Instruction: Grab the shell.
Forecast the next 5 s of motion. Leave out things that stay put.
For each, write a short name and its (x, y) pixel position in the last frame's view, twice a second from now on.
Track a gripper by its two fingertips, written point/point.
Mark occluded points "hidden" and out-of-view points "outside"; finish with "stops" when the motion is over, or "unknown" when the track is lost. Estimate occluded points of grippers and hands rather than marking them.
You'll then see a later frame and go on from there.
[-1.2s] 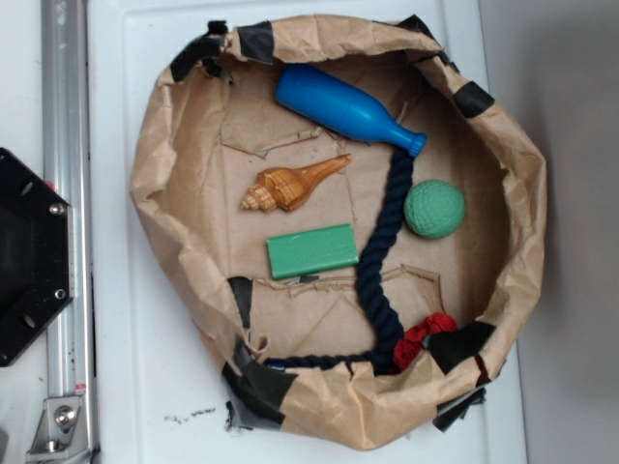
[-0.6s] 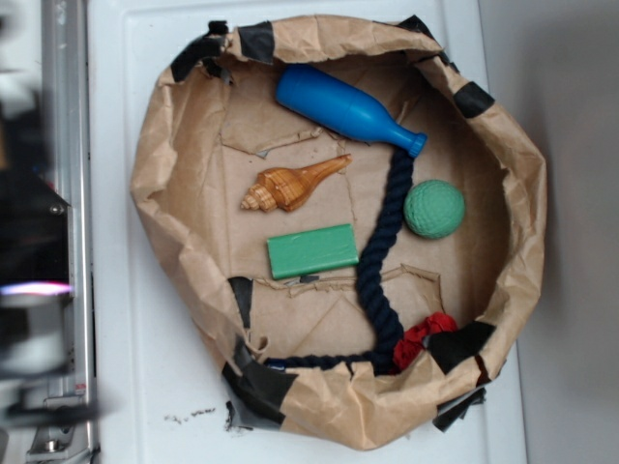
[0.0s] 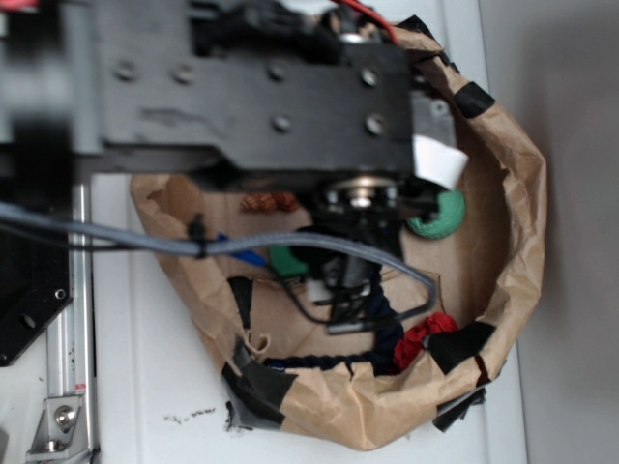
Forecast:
orange-brown spiral seashell: (291, 186) (291, 186) (291, 186) (291, 186) (294, 183) (299, 177) (294, 175) (282, 179) (245, 198) stops
green rectangular block: (312, 251) (312, 251) (312, 251) (312, 251) (314, 252) (316, 253) (304, 259) (272, 265) (258, 250) stops
blue plastic bottle: hidden (345, 109) (345, 109) (345, 109) (348, 108) (353, 104) (366, 100) (372, 103) (343, 118) hidden hidden
green dimpled ball: (434, 209) (434, 209) (434, 209) (434, 209) (434, 209) (434, 209) (435, 209) (435, 213) (431, 224) stops
robot's right gripper: (331, 166)/(344, 269) (329, 161)/(336, 250) (299, 125)/(313, 212) (233, 93)/(248, 181) (271, 101)/(289, 181) (305, 121)/(320, 200) (327, 153)/(337, 231) (355, 178)/(360, 225) (336, 215)/(339, 243) (351, 241)/(356, 275) (329, 150)/(334, 222)

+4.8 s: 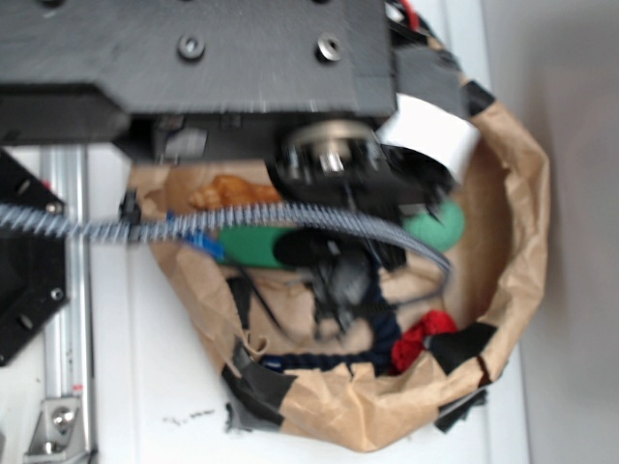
green rectangular block: (261, 247) (261, 247) (261, 247) (261, 247) (261, 247) (261, 247) (261, 247) (261, 247) (262, 249) (270, 251) (277, 251)
robot's right gripper: (344, 204)/(349, 256) (294, 100)/(296, 198) (279, 97)/(278, 191) (282, 124)/(256, 211) (307, 148)/(282, 225) (315, 168)/(300, 217) (329, 167)/(323, 192) (302, 140)/(280, 195) (283, 148)/(245, 221) (303, 144)/(268, 217) (304, 157)/(267, 228)

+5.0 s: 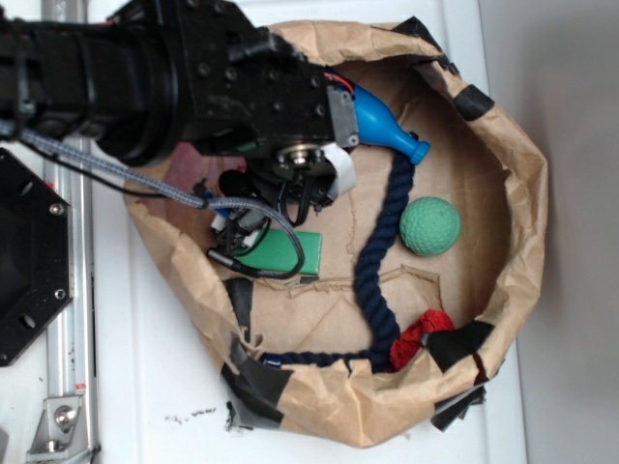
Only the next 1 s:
orange-brown spiral seashell: hidden (302, 150) (282, 167)
blue plastic bottle: (352, 112) (391, 85) (387, 79)
robot's right gripper: (304, 157)/(267, 228) (338, 151)/(311, 211) (318, 158)/(299, 217)

